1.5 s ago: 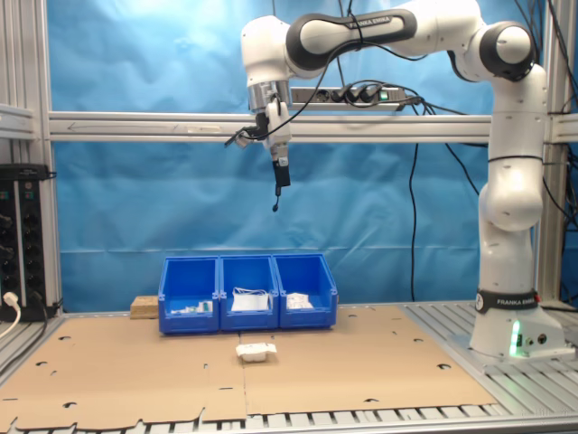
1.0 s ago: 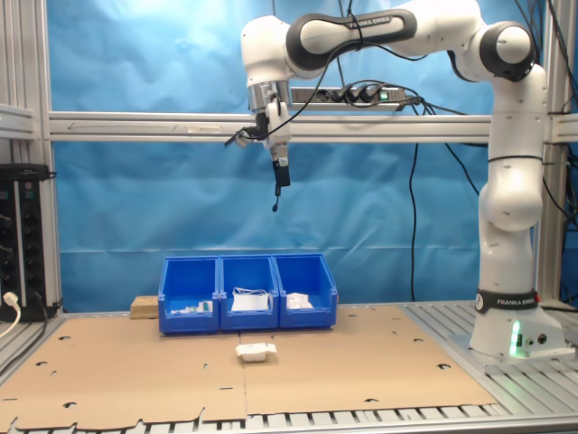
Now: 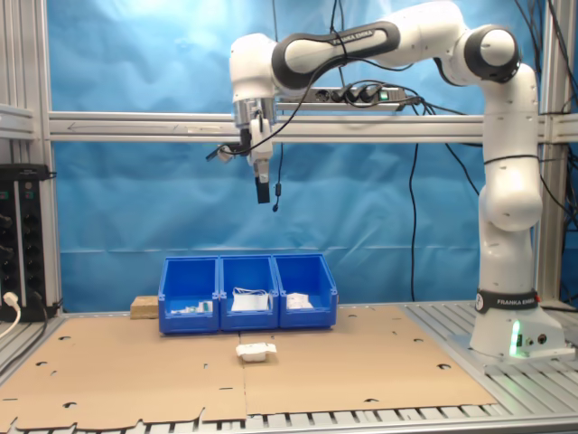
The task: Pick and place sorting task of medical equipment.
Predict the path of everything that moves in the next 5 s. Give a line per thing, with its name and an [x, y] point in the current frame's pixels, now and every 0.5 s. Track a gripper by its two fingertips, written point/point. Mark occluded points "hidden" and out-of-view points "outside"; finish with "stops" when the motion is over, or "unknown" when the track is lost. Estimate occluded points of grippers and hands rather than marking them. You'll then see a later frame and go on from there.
gripper: [262, 206]/[264, 206] [246, 260]/[245, 261] [252, 295]/[249, 299] [256, 312]/[253, 318] [256, 341]/[252, 348] [259, 352]/[254, 359] stops

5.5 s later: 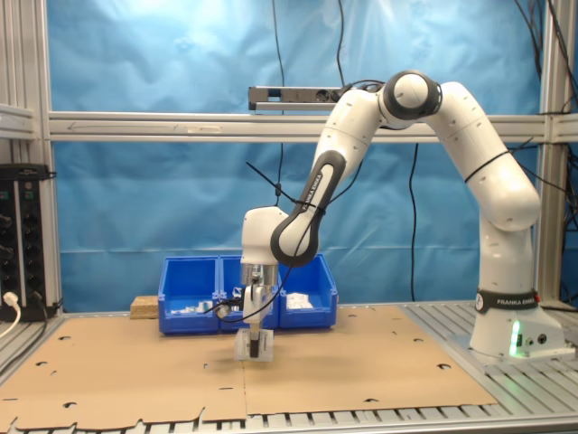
white packaged bandage roll: [254, 345] [254, 344] [240, 297] [252, 238] [280, 222] [299, 228] [303, 231] [304, 235] [303, 239] [309, 303] [309, 303]
gripper: [256, 357]/[254, 359] [254, 356]/[254, 357] [240, 309]/[240, 310] [252, 251]/[251, 251] [281, 234]/[279, 234] [302, 240]/[299, 240] [306, 243]/[303, 243] [307, 246]/[305, 247] [307, 246]/[303, 247] [311, 245]/[298, 247] [296, 236]/[282, 238]

